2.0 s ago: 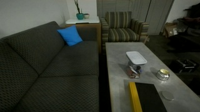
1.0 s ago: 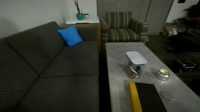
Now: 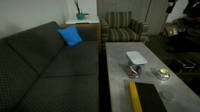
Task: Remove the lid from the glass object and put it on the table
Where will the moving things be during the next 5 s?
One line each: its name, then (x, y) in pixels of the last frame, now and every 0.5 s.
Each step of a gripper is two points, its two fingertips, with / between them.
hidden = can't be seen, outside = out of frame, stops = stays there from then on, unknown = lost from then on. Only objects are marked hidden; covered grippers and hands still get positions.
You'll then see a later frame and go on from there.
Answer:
gripper: (184, 13)/(169, 13) (174, 25)/(161, 27) (167, 31)/(155, 32) (163, 34)/(153, 36) (153, 35)/(144, 36) (143, 42)/(135, 43) (140, 53)/(137, 53) (138, 55)/(138, 55) stops

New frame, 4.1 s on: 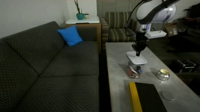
gripper: (138, 56)/(138, 56) (138, 57)/(138, 57) (137, 55)/(137, 55) (135, 54)/(135, 54) (135, 57)/(135, 57) (136, 58)/(135, 58) (136, 59)/(136, 59) (136, 59)/(136, 59) (136, 58)/(136, 58) (137, 57)/(135, 57) (139, 55)/(133, 57)

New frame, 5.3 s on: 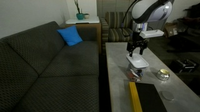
white rectangular lid: (137, 61) (137, 61) (137, 61) (137, 61) (137, 61) (137, 61) (136, 61) (136, 60) (135, 56) (141, 58) (155, 64)
gripper: (140, 54)/(131, 57) (142, 57)/(132, 59) (143, 59)/(132, 61) (143, 57)/(132, 59) (141, 57)/(130, 59) (138, 58)/(130, 59) (137, 58)/(131, 59) (137, 58)/(131, 58) (136, 53)/(130, 54) (141, 53)/(134, 54) (155, 60)/(148, 61)

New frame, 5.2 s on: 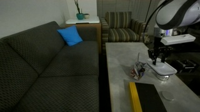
white rectangular lid: (161, 67) (166, 69) (169, 68) (174, 71) (174, 76) (170, 73) (168, 74) (166, 74) (162, 72) (159, 74) (156, 75)
clear container with snacks: (141, 67) (141, 67) (137, 66) stops
silver candle jar: (163, 75) (163, 75) (163, 75) (163, 75) (163, 75) (163, 75) (163, 75) hidden (163, 75) (164, 73) (165, 71)
gripper: (162, 63)/(154, 64) (167, 64)/(159, 65) (167, 59)/(159, 60) (175, 67)/(167, 68) (176, 73)/(168, 73) (172, 68)/(164, 68) (170, 70)/(162, 71) (167, 71)/(160, 71) (164, 69)/(157, 69) (164, 69)/(154, 69) (166, 67)/(154, 67)

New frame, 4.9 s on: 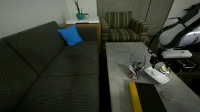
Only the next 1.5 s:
gripper: (166, 68)/(154, 68) (167, 63)/(155, 64) (170, 55)/(157, 55) (175, 52)/(161, 52)

